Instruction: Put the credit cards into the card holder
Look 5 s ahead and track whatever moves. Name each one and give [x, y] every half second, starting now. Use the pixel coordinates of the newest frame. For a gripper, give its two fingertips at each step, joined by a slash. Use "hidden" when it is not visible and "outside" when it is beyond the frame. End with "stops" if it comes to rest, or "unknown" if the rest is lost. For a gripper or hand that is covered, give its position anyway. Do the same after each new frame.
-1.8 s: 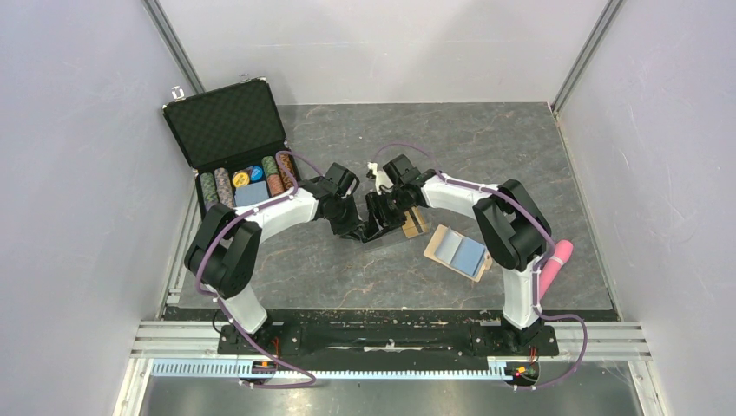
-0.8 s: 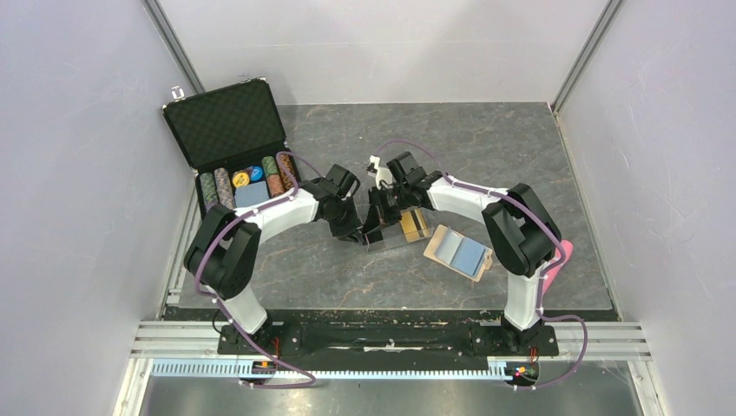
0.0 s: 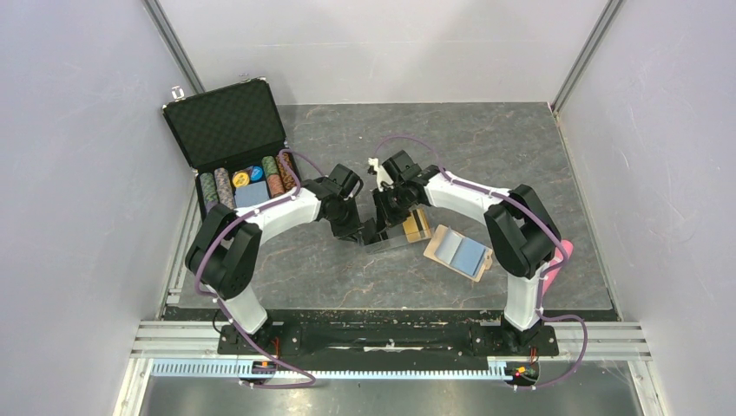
stack of black cards: [375, 233] [371, 233] [370, 233] [371, 234] [371, 234] [371, 234] [371, 234] [371, 234] [371, 234] [369, 234] [361, 238]
robot's left gripper: [361, 239]/[362, 239] [360, 240]/[360, 240] [359, 239]/[360, 239] [360, 239]/[361, 239] [361, 239]/[362, 239] [360, 239]/[361, 239] [362, 238]/[371, 235] [357, 224]/[359, 224] [359, 223]/[359, 223] [359, 223]/[359, 223] [346, 228]/[346, 228]
robot's right gripper: [378, 230]/[379, 229] [379, 235]/[387, 233] [366, 242]/[368, 242] [375, 240]/[380, 239] [375, 241]/[380, 240] [366, 242]/[368, 242] [379, 239]/[385, 237] [380, 239]/[386, 238] [376, 240]/[381, 238] [367, 239]/[371, 239] [373, 236]/[381, 234]

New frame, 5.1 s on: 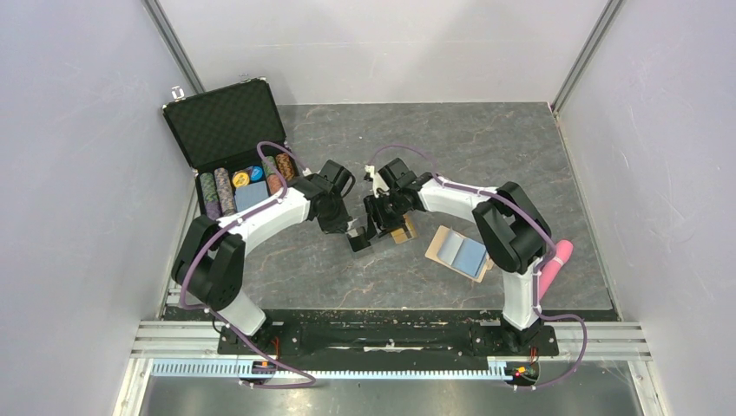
robot's right gripper: [370, 237]/[378, 235] [361, 242]/[366, 240] [363, 241]/[363, 241] [358, 244]/[359, 244] [372, 241]/[379, 238] [357, 248]/[362, 247] [363, 246]/[369, 244] [366, 245]/[374, 241] [361, 248]/[364, 247] [358, 250]/[360, 250] [368, 236]/[377, 233]

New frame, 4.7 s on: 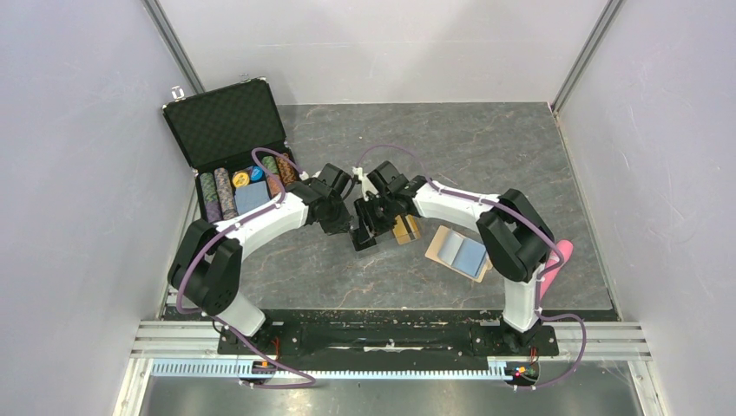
gold credit card with black stripe: [406, 229] [403, 230] [400, 231] [400, 231] [400, 231] [399, 234] [393, 237] [389, 240] stops
stack of gold cards: [406, 229] [403, 230] [400, 231] [400, 231] [400, 231] [399, 234] [393, 238] [389, 240] stops
stack of black cards: [362, 238] [359, 238] [357, 239] [356, 239] [355, 239] [356, 240] [351, 231] [345, 233] [340, 236] stops
clear plastic card tray: [384, 234] [381, 235] [378, 236] [378, 236] [377, 236] [377, 237] [371, 235] [366, 237] stops
robot's left gripper: [348, 228]/[348, 228] [347, 228]/[347, 228] [342, 228]/[342, 228] [344, 229]/[344, 229] [332, 220]/[345, 218] [373, 227]/[384, 225] [381, 236]/[387, 235] [387, 238]/[387, 238] [371, 239]/[375, 239] [369, 247]/[373, 247] [370, 248]/[375, 248]
robot's right gripper: [361, 240]/[368, 237] [368, 245]/[374, 243] [360, 248]/[365, 246] [352, 248]/[356, 248] [370, 216]/[385, 211] [409, 226]/[423, 225] [397, 248]/[404, 248] [395, 247]/[401, 248] [385, 243]/[397, 245] stops

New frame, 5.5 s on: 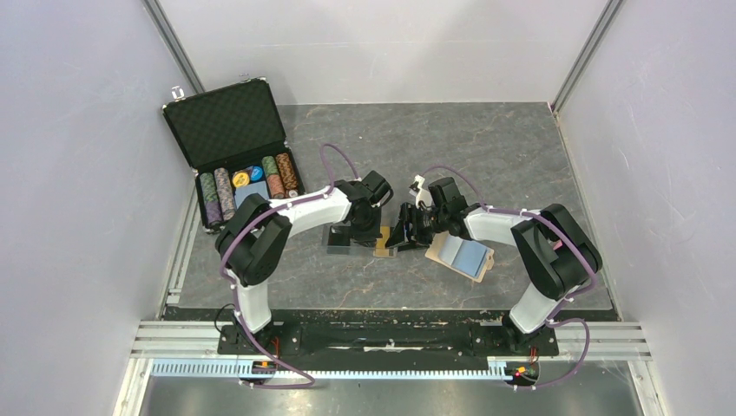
gold credit card with black stripe: [385, 241] [383, 241] [383, 241] [383, 240] [383, 239] [383, 239] [383, 238] [383, 231] [384, 223] [387, 215] [409, 219]
robot's left gripper: [374, 247]/[374, 247] [368, 241]/[376, 241] [375, 245]/[375, 245] [378, 240]/[378, 240] [371, 244]/[375, 244] [376, 243]/[376, 243] [377, 242]/[377, 242] [387, 236]/[389, 236] [388, 238]/[388, 238] [385, 216]/[385, 216] [403, 219]/[403, 219]
robot's right gripper: [386, 245]/[397, 248] [386, 245]/[395, 248] [386, 245]/[395, 248] [385, 245]/[395, 248] [385, 245]/[395, 248] [385, 246]/[395, 248] [386, 246]/[395, 248] [386, 246]/[395, 248] [386, 245]/[398, 248] [402, 214]/[415, 216] [414, 216]/[416, 216]

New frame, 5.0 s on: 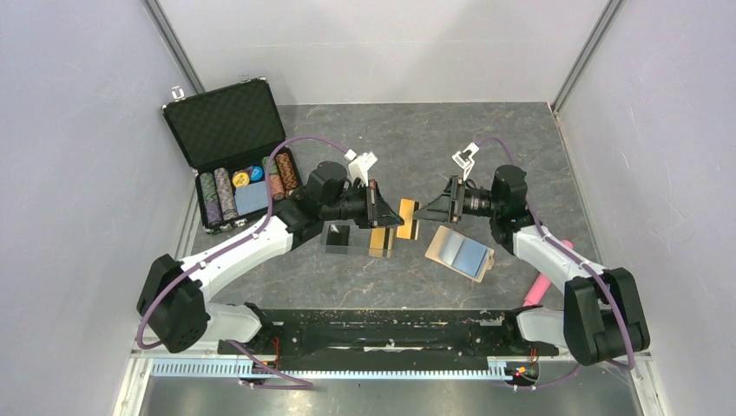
gold credit card with black stripe: [408, 219] [413, 211] [416, 207] [411, 209] [430, 228] [433, 238] [429, 244] stops
tan card holder with blue sleeves: [460, 254] [460, 254] [460, 254] [460, 254] [460, 254] [448, 250] [437, 247] stops
robot's left gripper: [403, 220]/[403, 220] [407, 209]/[408, 209] [414, 211]/[414, 211] [409, 212]/[409, 212] [429, 232]/[429, 232] [444, 240]/[444, 240] [431, 247]/[431, 247] [425, 241]/[425, 241] [428, 241]/[428, 241] [428, 242]/[428, 242] [423, 243]/[423, 243]
robot's right gripper: [414, 215]/[416, 215] [416, 214]/[416, 214] [417, 215]/[417, 215] [438, 213]/[452, 218] [472, 249]/[497, 253] [469, 257]/[481, 259] [456, 246]/[466, 246] [453, 243]/[463, 243] [453, 237]/[473, 239] [459, 248]/[473, 252] [461, 250]/[469, 252]

